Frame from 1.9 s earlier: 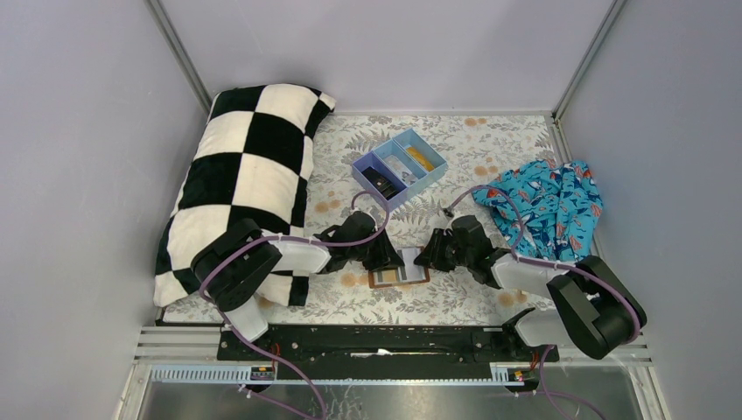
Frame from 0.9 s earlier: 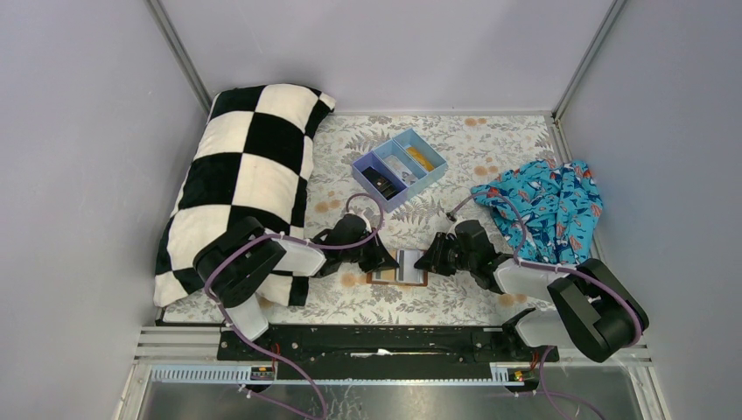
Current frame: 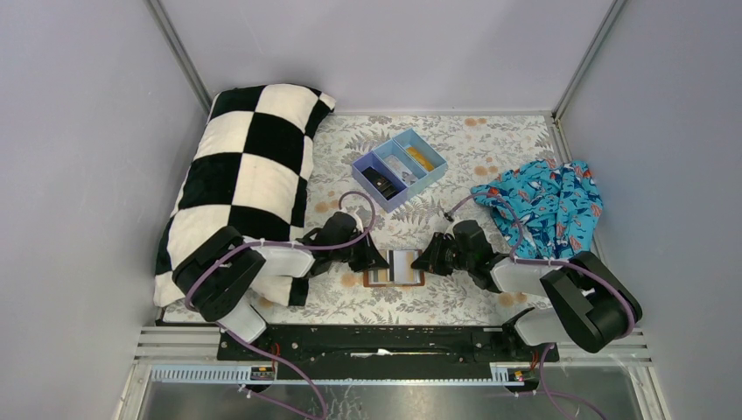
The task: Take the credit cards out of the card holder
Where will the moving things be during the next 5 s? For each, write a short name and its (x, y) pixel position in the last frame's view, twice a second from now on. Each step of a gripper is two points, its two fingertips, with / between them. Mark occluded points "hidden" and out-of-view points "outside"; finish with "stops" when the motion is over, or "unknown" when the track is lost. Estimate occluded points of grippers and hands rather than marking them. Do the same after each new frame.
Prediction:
white card with black stripe: (402, 266) (398, 269) (397, 270) (397, 270) (397, 270) (389, 246) (389, 229) (392, 215) (400, 181) hidden hidden
robot's left gripper: (388, 265)/(388, 265) (384, 268)/(384, 268) (385, 270)/(385, 270) (385, 271)/(389, 270) (390, 271)/(390, 271) (381, 241)/(381, 241) (385, 230)/(385, 230) (384, 230)/(384, 230) (343, 224)/(358, 220) (318, 234)/(336, 226) (315, 238)/(333, 230)
robot's right gripper: (412, 265)/(415, 266) (416, 262)/(421, 263) (404, 267)/(408, 269) (400, 267)/(404, 268) (400, 267)/(404, 268) (400, 252)/(415, 253) (393, 232)/(401, 233) (392, 230)/(392, 230) (402, 180)/(402, 180) (412, 152)/(412, 152) (404, 156)/(404, 156)

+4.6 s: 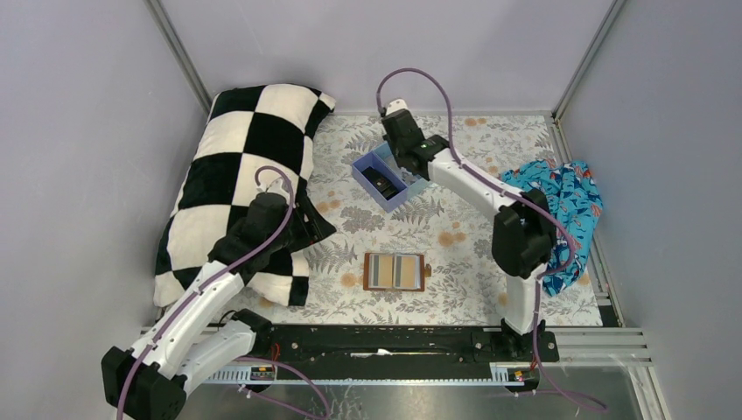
robot's left gripper: (316, 236)/(334, 228) (314, 239)/(332, 231) (314, 241)/(332, 233) (315, 241)/(332, 234) (339, 251)/(356, 247) (366, 268)/(381, 265) (368, 276)/(383, 272) (371, 275)/(386, 271) (373, 274)/(383, 272) (380, 264)/(387, 263) (380, 266)/(384, 265)
robot's right gripper: (409, 152)/(409, 152) (405, 157)/(405, 157) (400, 160)/(401, 159) (398, 167)/(401, 164) (402, 164)/(411, 160) (417, 262)/(430, 260) (404, 266)/(416, 267) (405, 270)/(418, 271) stops

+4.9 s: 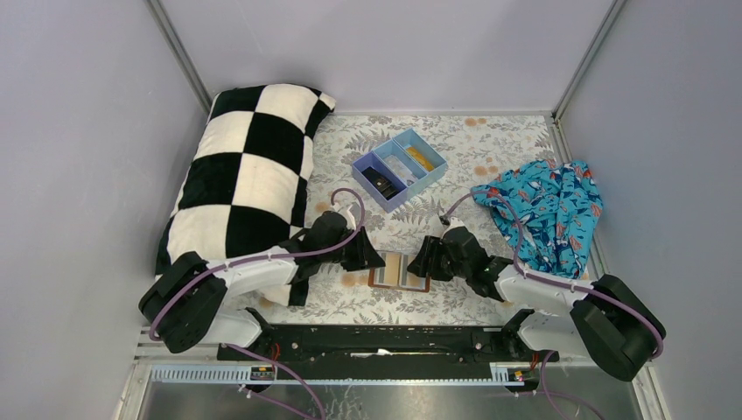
robot's left gripper: (380, 265)/(385, 264) (376, 273)/(381, 272) (378, 273)/(383, 272) (378, 273)/(383, 272) (377, 273)/(382, 272) (377, 274)/(382, 272) (364, 269)/(371, 268) (367, 265)/(375, 264) (373, 270)/(382, 268) (377, 270)/(386, 269) (381, 271)/(387, 269)
robot's right gripper: (408, 268)/(422, 269) (413, 271)/(427, 273) (408, 269)/(421, 271) (407, 270)/(420, 273) (402, 266)/(415, 268) (390, 261)/(402, 262) (381, 267)/(392, 268) (387, 261)/(399, 263) (409, 264)/(424, 266) stops

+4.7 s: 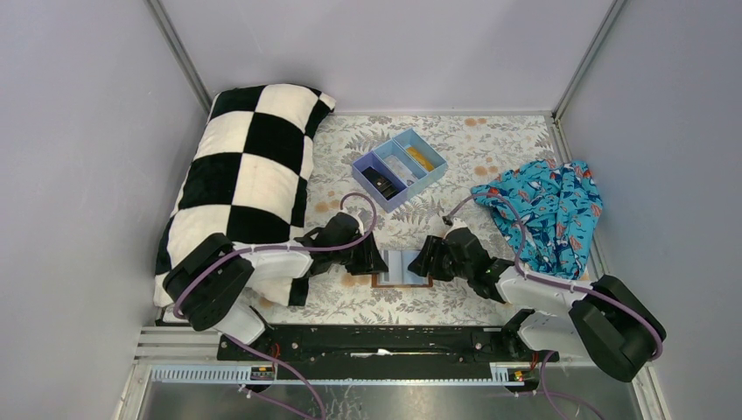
brown card holder: (402, 268) (403, 268) (403, 268) (405, 268) (405, 268) (405, 268) (408, 268) (415, 269) (424, 268) stops
robot's left gripper: (380, 271)/(388, 269) (382, 270)/(384, 270) (387, 264)/(389, 264) (396, 261)/(396, 261) (388, 264)/(396, 263) (384, 266)/(396, 264) (386, 265)/(398, 263) (399, 264)/(409, 262) (417, 259)/(426, 256) (438, 265)/(447, 263) (415, 253)/(424, 251)
robot's right gripper: (409, 267)/(423, 269) (408, 266)/(422, 268) (409, 266)/(423, 268) (415, 260)/(429, 262) (408, 266)/(422, 267) (409, 266)/(424, 268) (409, 266)/(424, 268) (409, 266)/(423, 267) (427, 255)/(441, 258) (463, 248)/(477, 255) (431, 260)/(441, 263)

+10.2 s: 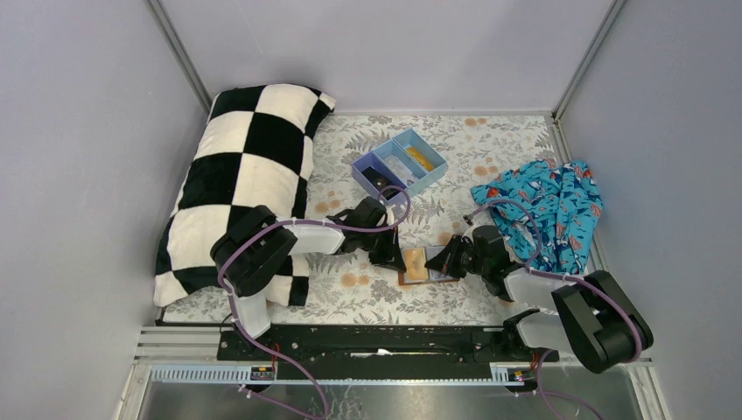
gold card: (415, 265) (420, 264) (427, 267) (427, 267) (428, 268) (429, 268) (433, 264) (443, 244) (440, 166) (430, 146) (423, 155)
robot's left gripper: (406, 270)/(406, 270) (405, 267)/(405, 267) (399, 264)/(402, 264) (419, 260)/(422, 260) (418, 263)/(420, 263) (421, 263)/(423, 263) (420, 262)/(423, 262) (407, 231)/(411, 232) (363, 218)/(368, 218) (353, 234)/(358, 235) (354, 236)/(359, 236)
robot's right gripper: (426, 264)/(426, 264) (431, 265)/(431, 265) (438, 268)/(438, 268) (438, 270)/(438, 270) (437, 269)/(438, 270) (431, 263)/(439, 268) (438, 264)/(438, 264) (450, 247)/(450, 247) (446, 156)/(446, 156) (432, 135)/(432, 135) (425, 160)/(425, 160)

